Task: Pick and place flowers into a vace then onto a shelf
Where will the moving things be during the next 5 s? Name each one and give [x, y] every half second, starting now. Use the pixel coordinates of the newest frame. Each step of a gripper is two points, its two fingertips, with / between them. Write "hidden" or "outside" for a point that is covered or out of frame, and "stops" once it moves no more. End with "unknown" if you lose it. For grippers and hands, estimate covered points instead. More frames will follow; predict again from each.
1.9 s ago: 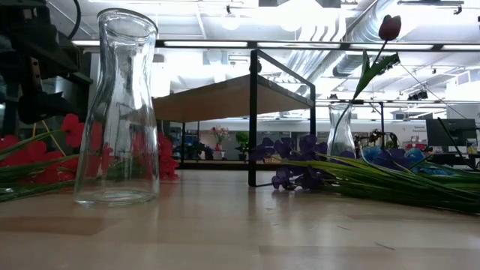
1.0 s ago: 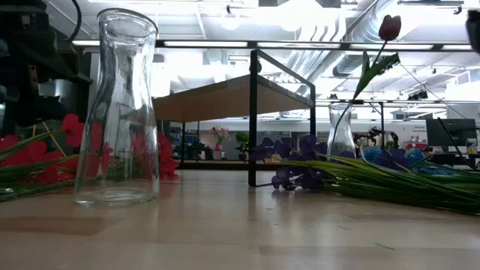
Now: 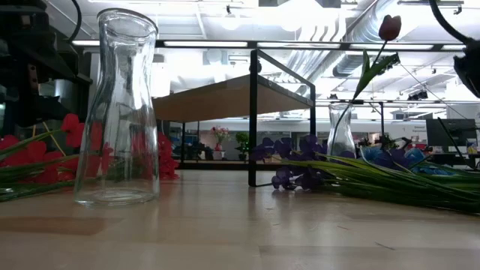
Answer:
blue flower bunch: [438, 167] [438, 167] [438, 167] [438, 167] [439, 165] [441, 161] [450, 135] [462, 96] hidden hidden hidden

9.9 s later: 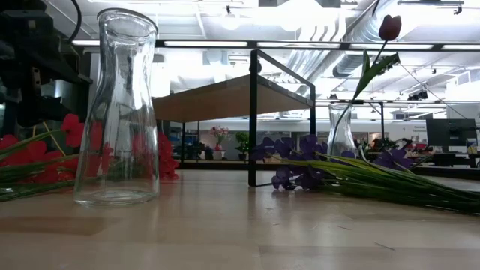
blue flower bunch: [377, 2] [377, 2] [378, 2] [378, 2] [376, 2] [368, 5] [357, 13] [356, 7] [353, 14] [348, 29] [337, 40]
robot's right gripper: outside outside outside [372, 7]/[372, 7] [369, 18]/[369, 18] [354, 35]/[354, 35] [342, 41]/[342, 41] [341, 32]/[341, 32] [340, 29]/[340, 29] [333, 54]/[333, 54] [330, 59]/[330, 59]

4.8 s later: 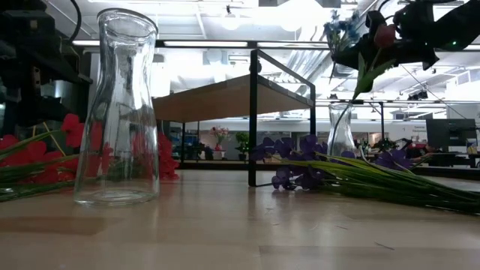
blue flower bunch: [341, 40] [331, 41] [324, 45] [321, 53] [319, 60] [319, 61] [319, 63] [323, 67] [329, 72] [330, 75] [330, 77]
red tulip: [363, 84] [363, 81] [363, 78] [362, 76] stops
robot's right gripper: [331, 59]/[331, 59] [326, 58]/[326, 58] [326, 66]/[326, 66] [323, 73]/[323, 73] [325, 80]/[325, 80] [328, 83]/[328, 84] [328, 82]/[327, 85] [329, 84]/[329, 87] [333, 88]/[332, 92] [333, 85]/[333, 92] [334, 81]/[333, 90]

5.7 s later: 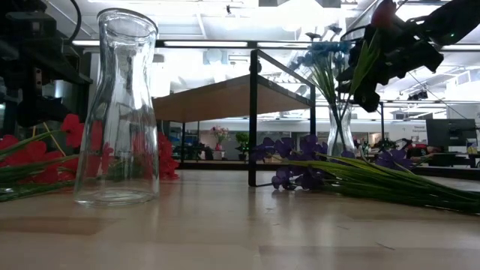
robot's right gripper: [336, 80]/[335, 89] [338, 76]/[336, 85] [342, 72]/[340, 82] [344, 68]/[342, 78] [352, 56]/[349, 66] [358, 44]/[355, 54] [360, 40]/[357, 50] [362, 36]/[358, 47] [362, 37]/[358, 48] [361, 36]/[356, 53] [360, 27]/[353, 49]

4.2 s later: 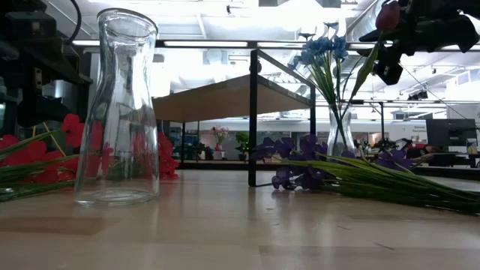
robot's right gripper: [359, 40]/[357, 51] [361, 33]/[356, 54] [359, 19]/[352, 41] outside/[353, 9] outside outside outside outside outside outside outside

